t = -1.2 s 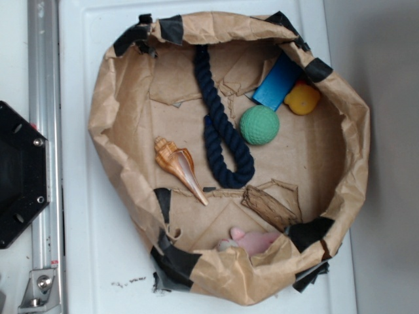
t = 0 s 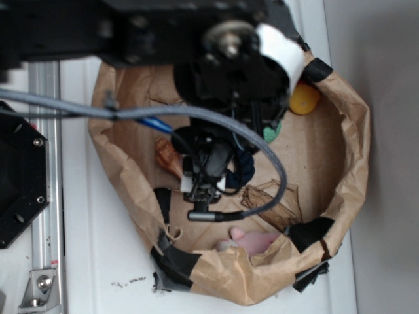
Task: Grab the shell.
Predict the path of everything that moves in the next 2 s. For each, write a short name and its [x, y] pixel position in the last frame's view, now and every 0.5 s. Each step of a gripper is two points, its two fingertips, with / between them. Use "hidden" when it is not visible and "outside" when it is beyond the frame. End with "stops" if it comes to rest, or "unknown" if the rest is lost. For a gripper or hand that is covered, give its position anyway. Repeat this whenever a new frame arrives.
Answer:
orange spiral seashell: [178, 166] [178, 166] [185, 171] [214, 157] [250, 126]
robot's right gripper: [214, 101]/[212, 178] [166, 120]/[157, 182] [172, 133]/[162, 188] [195, 149]/[187, 198] [228, 117]/[229, 162]

